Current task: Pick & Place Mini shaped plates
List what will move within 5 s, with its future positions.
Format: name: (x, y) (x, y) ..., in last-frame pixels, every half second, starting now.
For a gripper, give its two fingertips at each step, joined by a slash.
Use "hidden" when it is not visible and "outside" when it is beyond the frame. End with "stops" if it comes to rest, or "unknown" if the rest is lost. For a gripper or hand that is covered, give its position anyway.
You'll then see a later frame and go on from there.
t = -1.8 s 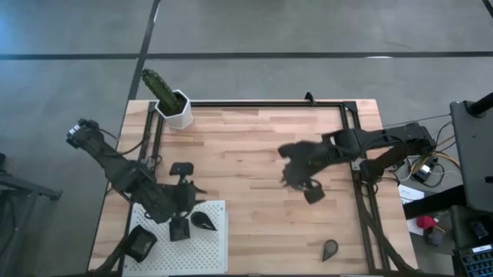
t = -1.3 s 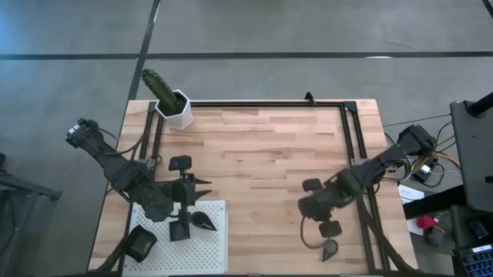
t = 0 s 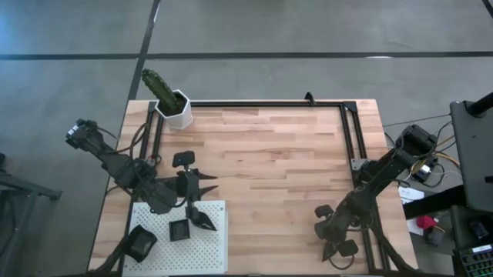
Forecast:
black teardrop-shaped mini plate: (330, 249) (330, 249) (328, 251) (313, 246) (283, 208) (262, 187) (246, 174) (244, 176) stops
robot's right gripper: (328, 243)/(326, 241) (328, 243)/(327, 241) (328, 246)/(327, 245) (316, 244)/(316, 244) (286, 203)/(286, 203) (259, 169)/(259, 169) (244, 170)/(244, 170) (242, 172)/(242, 172) (241, 172)/(241, 172) (242, 173)/(239, 170) (257, 167)/(255, 165)

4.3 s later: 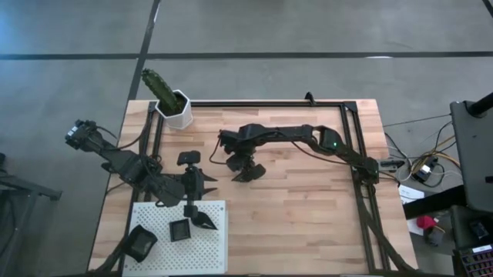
robot's left gripper: (217, 180)/(217, 187) (215, 178)/(215, 184) (216, 163)/(217, 169) (223, 152)/(224, 157) (231, 160)/(231, 165) (230, 166)/(230, 171) (236, 178)/(236, 182) (240, 174)/(238, 178) stops
robot's right gripper: (242, 174)/(240, 172) (250, 170)/(248, 167) (266, 162)/(265, 161) (279, 155)/(278, 154) stops

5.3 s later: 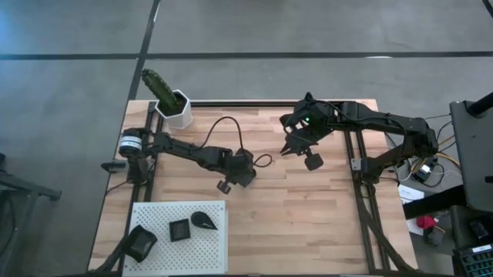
black teardrop-shaped mini plate: (246, 178) (248, 178) (249, 178) (250, 178) (241, 175) (229, 172) (208, 205) (205, 221) stops
robot's left gripper: (244, 173)/(241, 177) (247, 175)/(245, 179) (249, 176)/(247, 180) (249, 178)/(249, 178) (248, 176)/(248, 176) (228, 177)/(228, 177) (207, 208)/(207, 208) (201, 226)/(201, 226) (200, 227)/(200, 227) (200, 224)/(200, 228) (201, 201)/(201, 202)

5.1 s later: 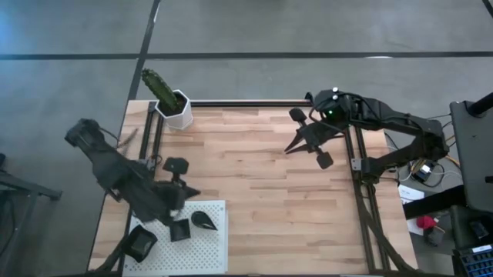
robot's left gripper: (201, 194)/(201, 194) (186, 175)/(186, 175) (173, 161)/(173, 161) (164, 153)/(164, 153) (157, 147)/(157, 147) (155, 147)/(155, 147) (157, 149)/(157, 149) (167, 157)/(167, 157) (174, 163)/(174, 163) (183, 171)/(183, 171) (189, 167)/(189, 167)
robot's right gripper: (286, 153)/(285, 152) (297, 161)/(296, 159) (309, 149)/(308, 148) (322, 145)/(322, 143) (333, 143)/(333, 142) (343, 141)/(343, 140) (339, 143)/(339, 141) (322, 149)/(322, 148) (316, 153)/(316, 152) (316, 154)/(316, 152) (312, 157)/(312, 156)

